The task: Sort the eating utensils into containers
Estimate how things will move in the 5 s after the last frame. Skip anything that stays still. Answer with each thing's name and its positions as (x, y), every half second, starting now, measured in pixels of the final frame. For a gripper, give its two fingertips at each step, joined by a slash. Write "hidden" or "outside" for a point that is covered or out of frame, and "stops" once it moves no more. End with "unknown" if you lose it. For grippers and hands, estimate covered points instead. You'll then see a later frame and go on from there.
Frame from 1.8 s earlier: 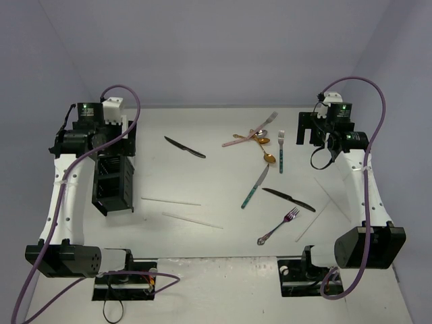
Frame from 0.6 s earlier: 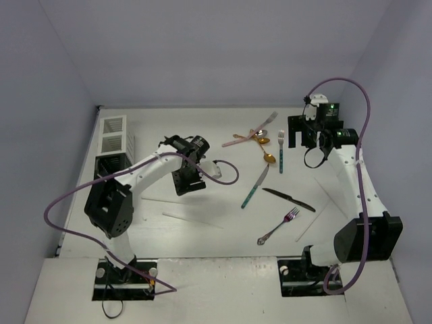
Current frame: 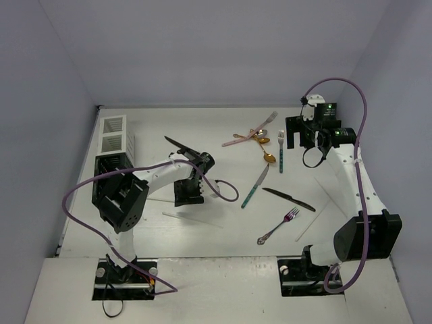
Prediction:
white chopstick: (171, 201) (171, 202) (171, 203) (189, 177) hidden (114, 162) (107, 173) (109, 177) (116, 175) stops
robot's left gripper: (176, 193)/(176, 205) (178, 199)/(178, 207) (179, 203)/(179, 205) (211, 170)/(212, 172) (169, 140)/(171, 141) (119, 148)/(122, 149) (97, 158)/(100, 158) (96, 163)/(100, 163) (92, 159)/(106, 158) (165, 151)/(172, 161) (184, 215)/(184, 226)
robot's right gripper: (288, 142)/(315, 139) (288, 143)/(314, 140) (288, 144)/(314, 140) (288, 145)/(314, 141) (285, 148)/(311, 144) (281, 148)/(306, 144) stops

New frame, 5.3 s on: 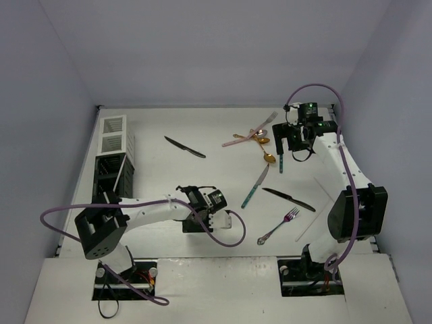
white chopstick: (192, 221) (192, 221) (192, 221) (192, 221) (192, 221) (192, 221) (192, 213) (150, 184) (117, 171) (109, 174) (109, 182)
robot's left gripper: (187, 217)/(187, 228) (192, 220)/(191, 224) (195, 221)/(194, 223) (198, 206)/(199, 221) (195, 212)/(196, 227) (198, 216)/(198, 225) (197, 217)/(198, 219) (164, 143)/(166, 145) (94, 155)/(98, 155) (103, 157)/(105, 157) (92, 162)/(112, 162)

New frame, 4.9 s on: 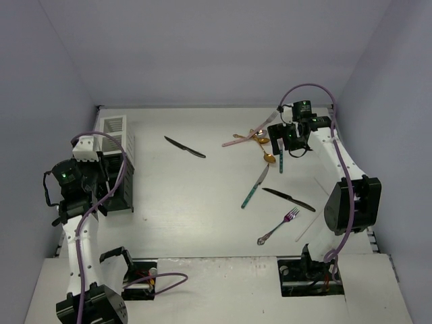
white chopstick: (107, 184) (117, 175) (117, 175) (117, 175) (117, 175) (117, 175) (117, 175) (117, 175) (117, 175) hidden hidden
white chopstick: (332, 199) (332, 199) (332, 199) (332, 199) (332, 199) (332, 199) (330, 195) (325, 184) (280, 139) (214, 150) (201, 157)
robot's left gripper: (98, 161)/(106, 161) (95, 158)/(117, 161) (132, 153)/(151, 166) (143, 153)/(161, 167) (142, 151)/(160, 165) (143, 151)/(161, 165) (141, 150)/(160, 163) (140, 149)/(160, 162) (149, 144)/(169, 151) (183, 151)/(196, 156) (189, 152)/(198, 156)
robot's right gripper: (274, 153)/(297, 147) (276, 156)/(299, 148) (314, 181)/(334, 170) (352, 209)/(362, 202) (344, 211)/(349, 206) (338, 206)/(343, 202) (338, 207)/(341, 206) (329, 198)/(330, 197) (301, 138)/(303, 137) (216, 158)/(217, 157) (206, 168)/(206, 167)

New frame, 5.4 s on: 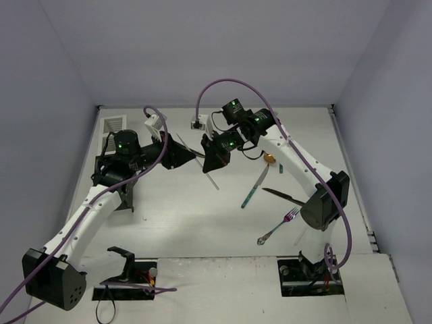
white chopstick: (198, 161) (173, 161) (113, 164) (103, 177) (111, 176) (117, 174) stops
robot's left gripper: (192, 153)/(195, 154) (175, 153)/(177, 153) (102, 152)/(105, 153) (93, 160)/(96, 160) (102, 161)/(106, 161) (94, 159)/(112, 160) (94, 152)/(113, 155) (97, 158)/(117, 161) (101, 159)/(120, 163) stops
robot's right gripper: (203, 171)/(204, 170) (212, 165)/(221, 152) (240, 156)/(255, 142) (243, 160)/(259, 146) (245, 162)/(260, 147) (268, 167)/(285, 156) (313, 191)/(327, 187) (325, 216)/(336, 216) (331, 215)/(341, 218) (325, 200)/(335, 202) (318, 202)/(328, 204)

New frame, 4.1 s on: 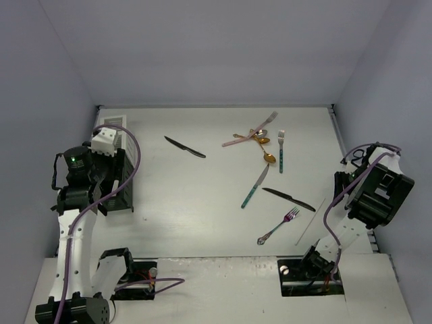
white chopstick: (311, 221) (311, 221) (311, 221) (312, 222) (318, 223) (320, 221) (317, 191) (304, 163) (286, 135) (262, 141) (241, 146)
robot's left gripper: (102, 159)/(121, 163) (105, 159)/(123, 163) (104, 158)/(123, 162) (105, 160)/(123, 163) (104, 160)/(123, 163) (103, 160)/(122, 163) (102, 161)/(122, 164) (116, 153)/(140, 160) (164, 153)/(180, 163) (209, 146)/(220, 162) (235, 137)/(246, 152)
robot's right gripper: (333, 206)/(344, 209) (319, 199)/(329, 201) (318, 204)/(328, 206) (318, 204)/(324, 206) (308, 202)/(312, 203) (314, 203)/(315, 203) (312, 176)/(313, 176) (298, 140)/(300, 140) (282, 114)/(284, 114) (256, 115)/(257, 114) (238, 123)/(239, 122)

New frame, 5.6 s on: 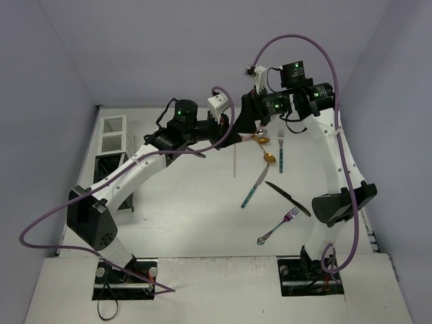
white chopstick: (235, 144) (156, 142) (117, 177) (107, 184) (102, 182) (103, 179) (110, 177) (117, 174) stops
robot's left gripper: (241, 138)/(242, 139) (160, 128)/(162, 129) (114, 156)/(117, 157) (113, 160)/(116, 160) (103, 150)/(105, 151) (104, 154)/(110, 155) (99, 149)/(117, 153) (92, 147)/(116, 154) (100, 147)/(124, 156) (112, 139)/(136, 151) (117, 134)/(141, 147)
robot's right gripper: (231, 130)/(240, 122) (275, 119)/(293, 110) (270, 143)/(287, 136) (268, 151)/(286, 140) (267, 152)/(285, 141) (266, 155)/(283, 144) (270, 167)/(285, 158) (283, 193)/(291, 186) (281, 206)/(281, 196) (276, 225)/(272, 218) (281, 228)/(275, 218)

